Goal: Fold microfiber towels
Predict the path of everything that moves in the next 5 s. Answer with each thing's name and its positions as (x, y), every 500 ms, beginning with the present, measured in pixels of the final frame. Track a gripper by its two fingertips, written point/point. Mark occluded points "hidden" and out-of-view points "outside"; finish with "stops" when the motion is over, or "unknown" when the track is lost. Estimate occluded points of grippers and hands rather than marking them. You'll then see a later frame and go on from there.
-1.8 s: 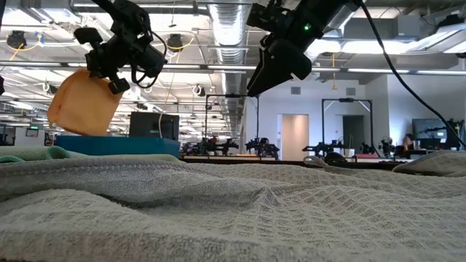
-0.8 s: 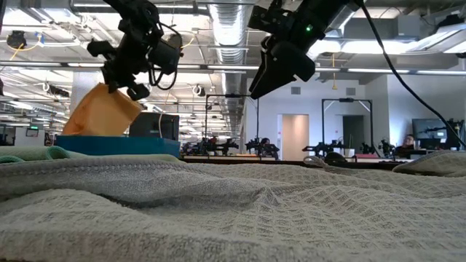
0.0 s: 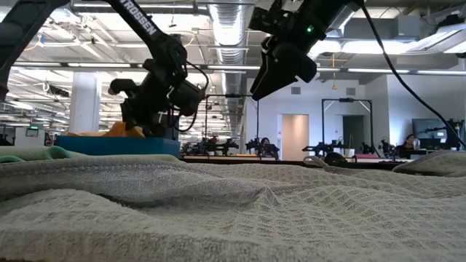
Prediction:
orange towel: (111, 137) (112, 138) (118, 138) (126, 138) hidden hidden hidden hidden hidden hidden hidden
teal bin: (118, 148) (120, 148) (132, 149) (142, 149) (144, 149) (146, 149) (146, 149) (146, 149) (143, 149) (131, 149) (125, 149)
robot's left gripper: (126, 129)/(126, 129) (132, 138)/(132, 138) (143, 147)/(143, 147) (156, 156)/(156, 156) (170, 160)/(170, 160) (170, 160)/(172, 161) (173, 145)/(181, 147) (215, 126)/(221, 127) (209, 146)/(215, 148) (190, 145)/(194, 149) (194, 128)/(198, 132)
robot's right gripper: (254, 99)/(252, 92) (254, 99)/(251, 92) (254, 99)/(252, 92) (254, 99)/(252, 92) (254, 99)/(251, 92) (254, 99)/(251, 92) (254, 99)/(252, 92) (260, 68)/(260, 66) (263, 61)/(261, 59) (263, 61)/(261, 60) (288, 74)/(282, 71)

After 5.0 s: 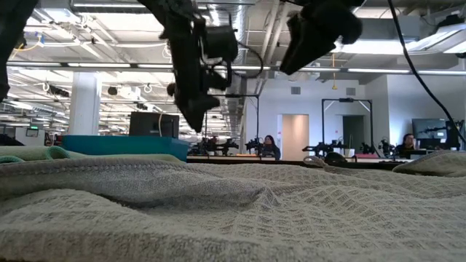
robot's left gripper: (194, 128)/(198, 132) (191, 116)/(188, 114) (187, 123)/(184, 120) (190, 122)/(186, 119) (193, 121)/(190, 118) (191, 122)/(187, 118) stops
robot's right gripper: (288, 74)/(282, 71) (365, 89)/(341, 95) (446, 127)/(417, 137) (457, 163)/(440, 170) (464, 182)/(443, 188) outside/(451, 174) outside/(440, 177) (459, 173)/(444, 177) outside/(452, 177) outside/(446, 189) outside/(459, 187)

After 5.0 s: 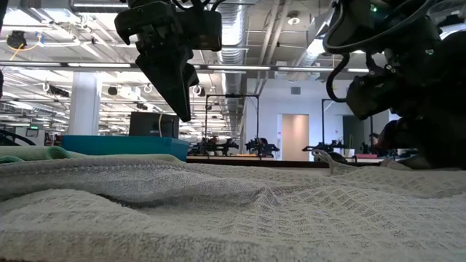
robot's right gripper: outside/(459, 187) outside outside/(458, 191) (421, 184)/(409, 184) (384, 161)/(379, 162) (390, 182)/(386, 179) (361, 177)/(362, 171) (375, 150)/(372, 153) (400, 149)/(393, 154) (416, 156)/(407, 162) (417, 153)/(404, 161)

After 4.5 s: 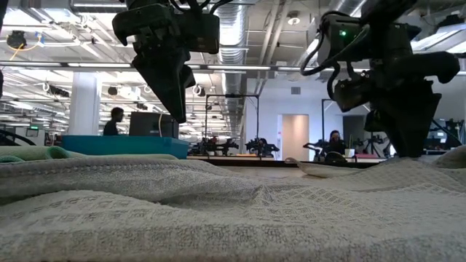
gray waffle towel: (233, 210) (233, 209) (233, 209) (234, 209) (242, 205) (252, 198) (256, 195) (256, 195) (253, 197) (250, 196) (248, 195)
robot's left gripper: (183, 122)/(180, 118) (183, 122)/(180, 118) (183, 122)/(180, 118) (195, 119)/(191, 116) (254, 141)/(250, 140) (306, 100)/(305, 97) (335, 106)/(334, 105) (342, 150)/(339, 148) (280, 180)/(273, 178) (225, 175)/(216, 168) (170, 170)/(161, 160)
robot's right gripper: (416, 156)/(407, 162) (417, 153)/(404, 161) (415, 159)/(414, 160) (416, 160)/(415, 161) (395, 128)/(395, 128) (376, 97)/(376, 97) (365, 83)/(365, 83) (367, 87)/(367, 87) (380, 93)/(379, 93) (389, 95)/(388, 96) (390, 96)/(389, 96)

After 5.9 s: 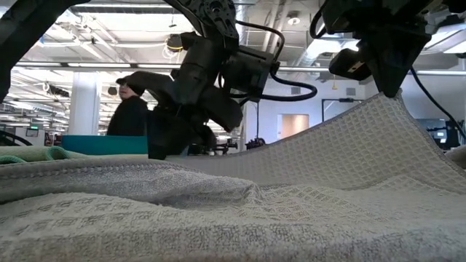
gray waffle towel: (249, 197) (249, 192) (246, 157) (243, 115) (242, 101) (242, 95) (244, 84) (247, 87) (249, 91) (246, 105) (232, 133)
robot's left gripper: (157, 174)/(152, 171) (151, 154)/(151, 154) (176, 80)/(176, 80) (191, 35)/(191, 35) (205, 25)/(205, 25) outside outside outside outside (8, 9)/(8, 9) (104, 78)/(104, 78)
robot's right gripper: (390, 95)/(389, 96) (388, 101)/(387, 101) (353, 82)/(353, 82) (323, 44)/(323, 43) (311, 44)/(311, 44) (310, 22)/(311, 22) (339, 20)/(339, 20) outside (446, 27)/(445, 28) outside (371, 107)/(371, 107)

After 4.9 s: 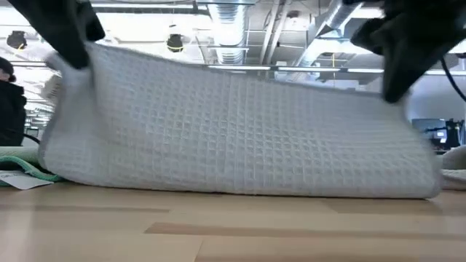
gray waffle towel: (232, 131) (233, 139) (234, 147) (234, 155) (234, 161) (233, 166) (232, 170) (232, 170) (228, 170) (208, 165) (191, 154)
robot's left gripper: (87, 70)/(87, 70) (149, 98)/(149, 98) (159, 108)/(159, 108) (159, 110)/(160, 110) (160, 112)/(165, 113) (151, 106)/(154, 106) (145, 101)/(146, 100) stops
robot's right gripper: (387, 101)/(386, 101) (351, 125)/(351, 125) (334, 131)/(334, 131) (331, 133)/(331, 132) (329, 137)/(329, 131) (341, 141)/(331, 136) (356, 157)/(340, 153) (356, 193)/(342, 186) (341, 184)/(339, 183) (261, 129)/(261, 129) (190, 103)/(190, 103)

